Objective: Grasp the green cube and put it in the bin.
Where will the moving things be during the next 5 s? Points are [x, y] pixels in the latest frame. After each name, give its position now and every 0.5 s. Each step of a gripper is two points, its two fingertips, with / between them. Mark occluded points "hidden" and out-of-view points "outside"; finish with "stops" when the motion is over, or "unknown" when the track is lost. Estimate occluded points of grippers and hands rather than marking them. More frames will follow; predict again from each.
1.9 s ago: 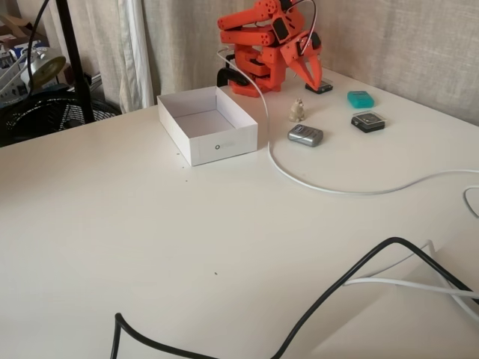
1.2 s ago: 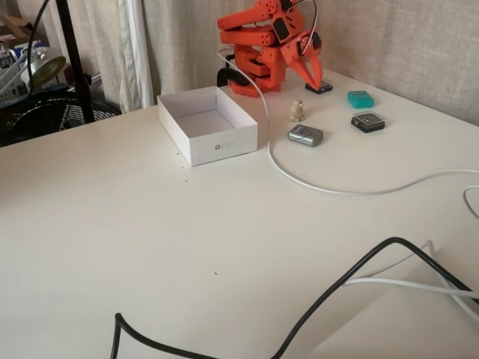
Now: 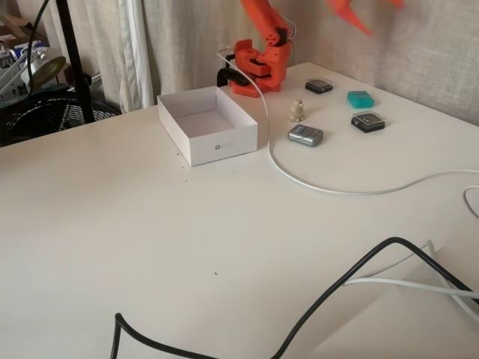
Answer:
teal green plastic case: [360, 99] [360, 99] [360, 99] [360, 99] [359, 99] [356, 100] [354, 100] [359, 103] [390, 54] [297, 71] [221, 99]
orange robot gripper: [370, 34]/[403, 7] [353, 64]/[387, 54] [349, 80]/[384, 70] [344, 97]/[381, 86] [341, 106]/[378, 96] [340, 106]/[369, 99] [342, 105]/[366, 98] [347, 108]/[371, 101] [379, 65]/[403, 47] [291, 77]/[304, 71] [218, 100]/[224, 104]

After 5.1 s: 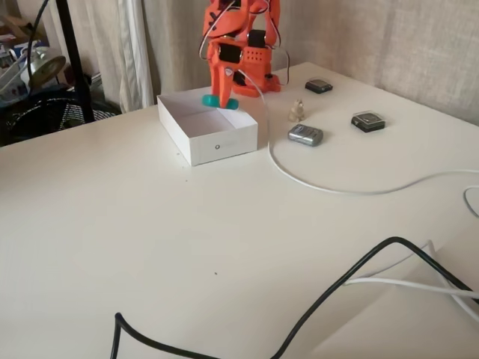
teal green plastic case: [220, 102] [212, 140] stops
orange robot gripper: [218, 102]/[223, 107] [239, 105]/[274, 89] [382, 10]/[385, 1] [357, 41]/[360, 34] [332, 71]/[335, 67] [317, 90]/[320, 87] stops

